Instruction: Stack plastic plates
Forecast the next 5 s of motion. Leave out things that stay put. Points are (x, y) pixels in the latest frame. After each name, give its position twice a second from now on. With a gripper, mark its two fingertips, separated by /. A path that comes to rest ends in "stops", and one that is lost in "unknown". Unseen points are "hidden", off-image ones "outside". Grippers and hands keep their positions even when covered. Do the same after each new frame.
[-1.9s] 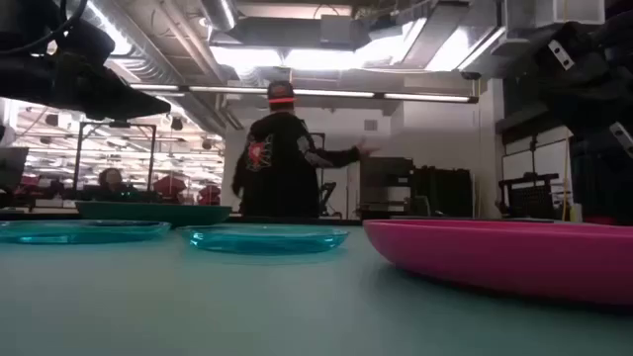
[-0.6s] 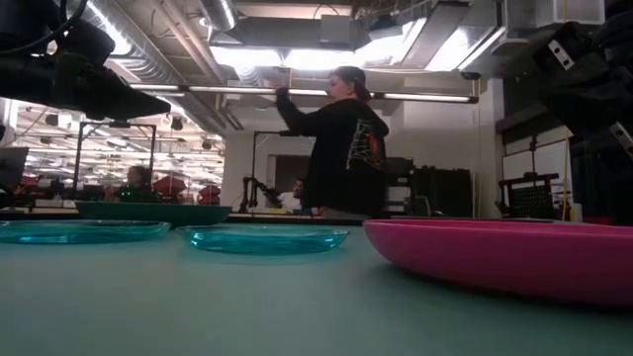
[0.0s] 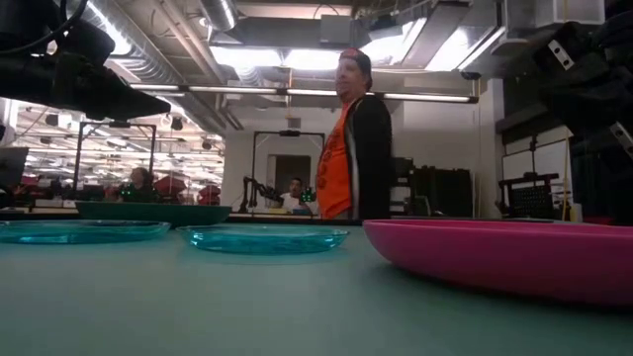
robot's left gripper: (169, 109)/(169, 109) (169, 109)/(169, 109) (169, 108)/(169, 108) (170, 107)/(170, 107) (175, 97)/(175, 81) (206, 72)/(204, 47) (298, 72)/(308, 51) (380, 98)/(396, 79) (390, 180)/(409, 169) (384, 216)/(405, 208) (385, 239)/(408, 231)

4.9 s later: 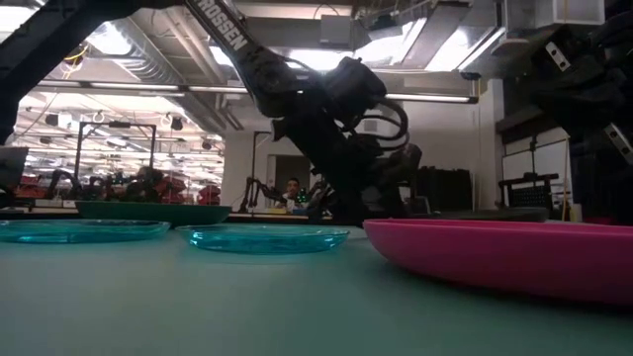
dark gray plastic plate: (472, 221) (473, 216) (476, 215) (479, 220) (459, 194) (404, 135) (327, 83) (251, 91) (201, 138) (181, 174) (180, 185)
robot's left gripper: (385, 234)/(407, 226) (389, 238)/(404, 233) (398, 234)/(399, 234) (401, 230)/(402, 230) (397, 197)/(398, 197) (357, 137)/(357, 136) (290, 84)/(290, 84) (213, 85)/(213, 85) (161, 134)/(161, 134) (151, 155)/(151, 155) (149, 165)/(150, 165)

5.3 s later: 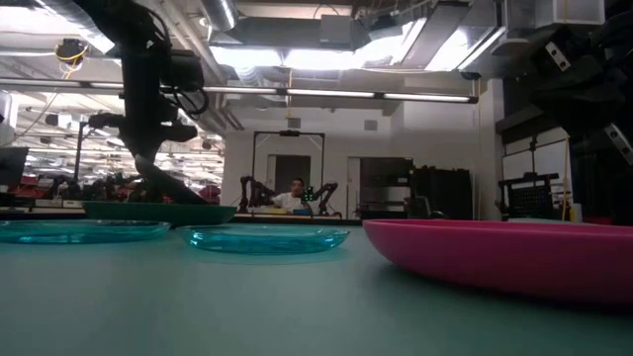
dark gray plastic plate: (176, 189) (174, 198) (168, 210) stops
robot's left gripper: (147, 170)/(148, 170) (145, 180)/(148, 180) (142, 179)/(152, 181) (145, 176)/(156, 177) (184, 144)/(193, 141) (227, 89)/(234, 80) (243, 69)/(248, 56) (282, 57)/(288, 42) (287, 49)/(291, 32) stops
robot's right gripper: (540, 85)/(540, 84) (540, 85)/(540, 84) (540, 85)/(540, 84) (540, 85)/(540, 84) (540, 84)/(540, 83) (540, 73)/(539, 73) (526, 46)/(510, 52) outside outside/(480, 3) (493, 33)/(459, 55) (491, 141)/(463, 157)

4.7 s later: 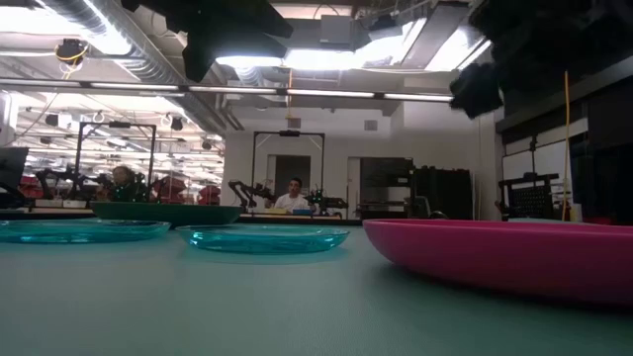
pink plastic plate: (524, 259) (524, 259) (523, 245) (521, 243) (527, 245) (537, 252) (549, 252) (539, 233) (507, 228) (436, 207) (395, 196)
robot's left gripper: (286, 51)/(291, 34) (286, 51)/(291, 34) (286, 50)/(291, 34) (286, 50)/(291, 34) (286, 50)/(291, 34) (286, 50)/(291, 34) (286, 50)/(291, 34) (286, 50)/(291, 34) (288, 48)/(292, 31) (296, 63)/(302, 49) (298, 74)/(306, 62)
robot's right gripper: (486, 71)/(456, 94) (503, 174)/(473, 188) (527, 217)/(497, 231) (534, 223)/(502, 237) (530, 225)/(505, 237) (522, 229)/(508, 235) (498, 229)/(498, 229) (473, 210)/(472, 210) (435, 188)/(435, 188) (400, 165)/(400, 165) (389, 157)/(389, 157)

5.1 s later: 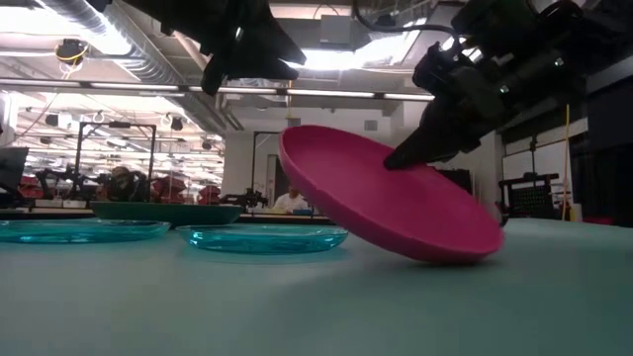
pink plastic plate: (389, 195) (363, 179) (347, 168) (345, 163) (342, 157) (340, 152) (333, 133) (331, 133) (328, 135) (328, 132) (328, 118)
robot's left gripper: (298, 74)/(306, 62) (293, 84)/(301, 73) (290, 90)/(297, 79) (288, 92)/(295, 82) (290, 87)/(298, 77) (287, 91)/(295, 81) (286, 92)/(294, 83) (287, 91)/(293, 84) (287, 91)/(290, 88) (288, 91)/(291, 88) (284, 95)/(285, 94)
robot's right gripper: (386, 153)/(386, 153) (378, 140)/(378, 140) (372, 124)/(372, 124) (371, 120)/(371, 120) (372, 124)/(372, 124) (371, 122)/(371, 122) (368, 111)/(368, 111) (367, 109)/(367, 109) (367, 109)/(367, 109) (364, 104)/(368, 111) (365, 86)/(369, 95)

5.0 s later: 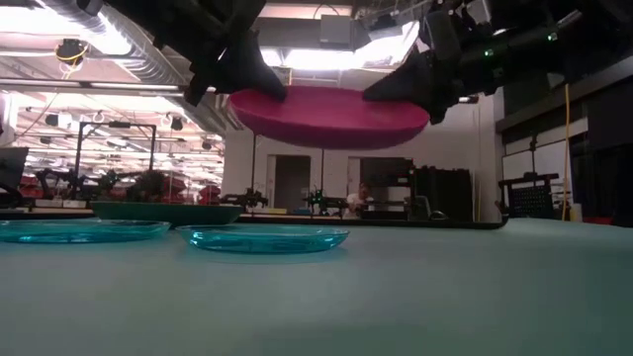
pink plastic plate: (328, 118) (324, 102) (270, 104) (231, 132) (193, 159) (179, 184) (169, 201) (173, 204) (181, 204) stops
robot's left gripper: (284, 95)/(285, 94) (283, 99)/(284, 98) (236, 99)/(237, 99) (184, 120)/(186, 119) (158, 144)/(159, 144) (139, 185)/(140, 184) (131, 194)/(132, 194) (136, 196)/(147, 194) (147, 193)/(157, 191) (150, 171)/(161, 169) (179, 149)/(186, 143)
robot's right gripper: (365, 86)/(369, 95) (387, 57)/(388, 63) (415, 53)/(414, 59) (419, 62)/(417, 68) stops

